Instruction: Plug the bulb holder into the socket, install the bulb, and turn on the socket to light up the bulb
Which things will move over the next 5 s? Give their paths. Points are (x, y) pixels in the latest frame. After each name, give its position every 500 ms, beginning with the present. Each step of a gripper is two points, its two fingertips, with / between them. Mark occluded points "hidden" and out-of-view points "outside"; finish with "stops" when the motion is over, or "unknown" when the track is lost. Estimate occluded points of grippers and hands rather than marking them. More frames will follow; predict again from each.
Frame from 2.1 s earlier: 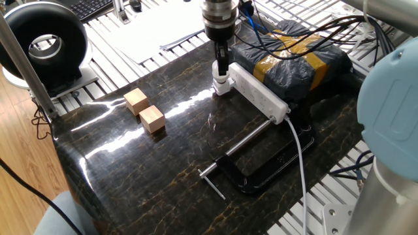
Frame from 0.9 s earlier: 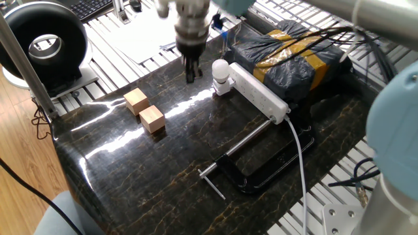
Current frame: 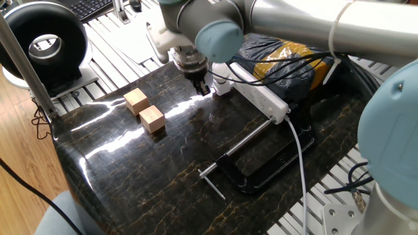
gripper: (200, 93)/(200, 93) (209, 89)/(208, 89) (217, 88)/(217, 87) (222, 86)/(222, 85) (225, 84)/(225, 84) (220, 87)/(220, 87) (215, 90)/(215, 90) (218, 96)/(218, 95) (233, 101)/(233, 101) (227, 109)/(227, 108) (244, 119)/(243, 119)

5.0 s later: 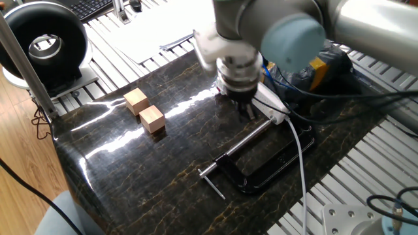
gripper: (243, 119)/(242, 119) (248, 121)/(248, 120) (254, 124)/(253, 124) (262, 122)/(262, 122) (261, 115)/(261, 115) (266, 114)/(266, 113) (268, 114)/(268, 113) (269, 115)/(269, 114) (271, 115)/(271, 114) (270, 111)/(270, 111) (270, 111)/(269, 111)

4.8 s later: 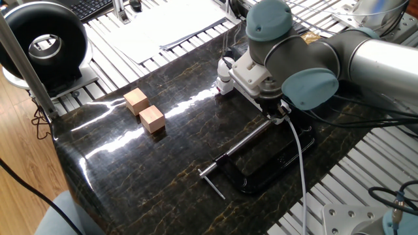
gripper: (270, 111)/(270, 111) (265, 112)/(265, 112) (260, 117)/(260, 117) (263, 115)/(263, 115) (266, 115)/(266, 114) (267, 115)/(267, 114) (267, 113)/(267, 113) (270, 112)/(270, 111) (273, 109)/(273, 108) stops

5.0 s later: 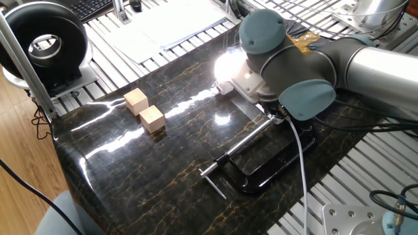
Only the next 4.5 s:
gripper: (274, 108)/(274, 107) (271, 110)/(271, 109) (272, 111)/(271, 110) (274, 109)/(274, 108) (275, 107)/(275, 107) (270, 112)/(270, 112) (263, 115)/(263, 114) (266, 105)/(266, 104) (261, 102)/(262, 102) (262, 98)/(262, 98)

